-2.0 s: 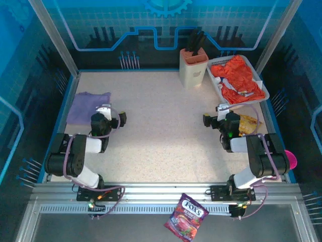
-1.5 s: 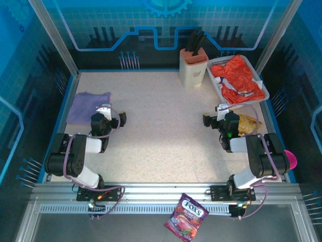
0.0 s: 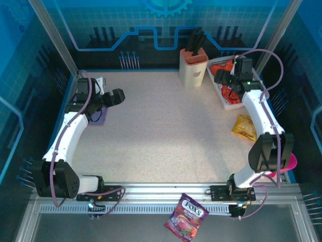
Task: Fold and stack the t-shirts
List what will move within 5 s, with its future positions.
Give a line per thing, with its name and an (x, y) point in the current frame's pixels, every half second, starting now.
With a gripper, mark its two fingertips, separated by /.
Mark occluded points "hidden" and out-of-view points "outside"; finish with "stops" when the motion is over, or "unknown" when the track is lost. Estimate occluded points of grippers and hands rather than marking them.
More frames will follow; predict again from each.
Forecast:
orange printed t-shirt: (237, 81) (237, 81) (237, 81) (237, 81) (236, 81) (234, 83) (219, 85) (198, 103) (176, 120) (176, 133) (175, 133)
robot's left gripper: (106, 100)/(122, 95) (112, 107)/(127, 104) (113, 104)/(128, 103) (114, 104)/(129, 103) (115, 105)/(130, 104) (116, 105)/(131, 104) (118, 105)/(132, 104) (120, 104)/(133, 100) (121, 104)/(133, 100) (127, 118)/(138, 112) (149, 125)/(160, 121)
robot's right gripper: (219, 76)/(235, 80) (228, 82)/(240, 88) (231, 76)/(241, 81) (235, 82)/(236, 83) (242, 62)/(243, 62) (237, 69)/(238, 69) (215, 67)/(216, 67) (193, 56)/(193, 56) (177, 77)/(179, 76) (183, 112)/(199, 111) (187, 146)/(203, 146)

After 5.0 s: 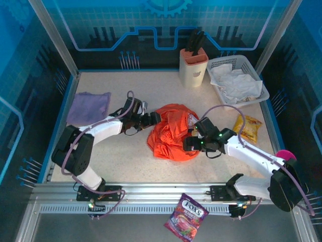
orange printed t-shirt: (175, 133) (175, 133) (168, 125) (161, 118) (159, 115) (159, 115) (159, 115) (160, 115) (161, 115) (162, 115) (167, 117)
robot's left gripper: (149, 125)/(160, 120) (157, 120)/(162, 116) (152, 100)/(152, 100) (119, 94)/(127, 88) (137, 117)/(144, 112) (148, 117)/(154, 113) (153, 108)/(153, 108) (148, 110)/(156, 106) (149, 122)/(156, 120) (149, 111)/(150, 111) (127, 78)/(135, 76)
robot's right gripper: (187, 146)/(203, 146) (183, 151)/(192, 152) (199, 126)/(200, 127) (198, 111)/(214, 113) (181, 132)/(193, 134) (176, 132)/(186, 135) (180, 128)/(180, 129) (194, 118)/(194, 118) (200, 122)/(201, 122) (202, 120)/(203, 120) (212, 98)/(212, 98)

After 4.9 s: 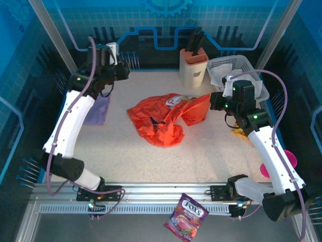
orange printed t-shirt: (166, 116) (174, 120) (174, 120) (174, 120) (171, 118) (160, 111) (155, 107) (159, 110) (163, 112) stops
robot's left gripper: (126, 69)/(128, 69) (152, 121)/(162, 119) (158, 122)/(166, 120) (161, 118)/(166, 117) (162, 111)/(162, 111) (125, 63)/(126, 63) (116, 58)/(116, 58) (126, 62)/(131, 57) (135, 116)/(144, 110) (142, 139)/(150, 135) (148, 126)/(148, 126)
robot's right gripper: (212, 96)/(212, 96) (210, 117)/(210, 117) (209, 118)/(209, 118) (209, 118)/(209, 118) (210, 117)/(210, 117) (219, 100)/(219, 100) (220, 98)/(221, 98) (215, 110)/(215, 110) (208, 122)/(209, 122) (206, 124)/(206, 124) (209, 129)/(209, 129)

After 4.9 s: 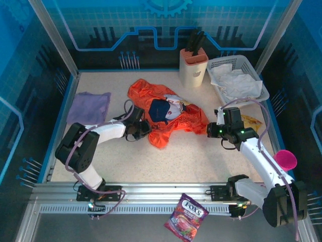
robot's left gripper: (150, 132)/(150, 132) (131, 107)/(131, 106) (131, 113)/(131, 113) (132, 111)/(132, 111) (140, 112)/(140, 112) (138, 116)/(148, 110) (130, 136)/(138, 132) (146, 124)/(146, 124) (158, 124)/(167, 123) (150, 115)/(160, 114) (150, 116)/(160, 117)
robot's right gripper: (208, 128)/(208, 128) (205, 135)/(206, 135) (194, 147)/(207, 149) (195, 158)/(205, 160) (199, 158)/(200, 158) (206, 144)/(206, 144) (203, 144)/(204, 144) (203, 142)/(204, 142) stops

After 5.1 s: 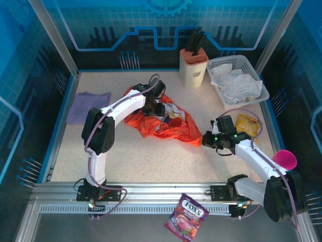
orange printed t-shirt: (159, 116) (159, 116) (159, 116) (159, 116) (159, 116) (159, 116) (161, 113) (170, 107) (152, 116) (161, 84) (159, 98)
robot's left gripper: (151, 115)/(161, 116) (154, 122)/(160, 123) (152, 118)/(162, 121) (151, 119)/(161, 124) (152, 122)/(161, 128) (154, 126)/(155, 126) (143, 101)/(143, 101) (99, 67)/(99, 67) (95, 45)/(95, 45) (101, 29)/(101, 29) (94, 41)/(94, 41)
robot's right gripper: (203, 141)/(203, 141) (203, 140)/(204, 140) (204, 139)/(204, 140) (204, 139)/(204, 139) (204, 139)/(204, 139) (204, 139)/(204, 139) (208, 124)/(208, 124) (229, 91)/(229, 91) (221, 70)/(222, 70) (212, 47)/(212, 47) (222, 66)/(223, 66)

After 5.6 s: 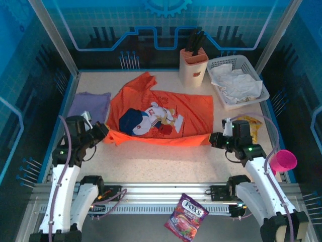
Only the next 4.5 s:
orange printed t-shirt: (156, 114) (156, 119) (156, 125) stops
robot's left gripper: (106, 128)/(106, 128) (108, 145)/(109, 144) (101, 158)/(107, 153) (114, 146)/(120, 141) (116, 154)/(122, 149) (118, 164)/(123, 161) (120, 171)/(125, 169) (127, 170)/(133, 167) (117, 162)/(123, 158) (118, 161)/(125, 157)
robot's right gripper: (210, 137)/(210, 137) (211, 152)/(212, 152) (208, 160)/(223, 165) (199, 148)/(215, 151) (173, 132)/(187, 131) (164, 129)/(178, 128) (170, 123)/(184, 122) (176, 123)/(190, 123) (180, 123)/(194, 123) (197, 117)/(211, 121)

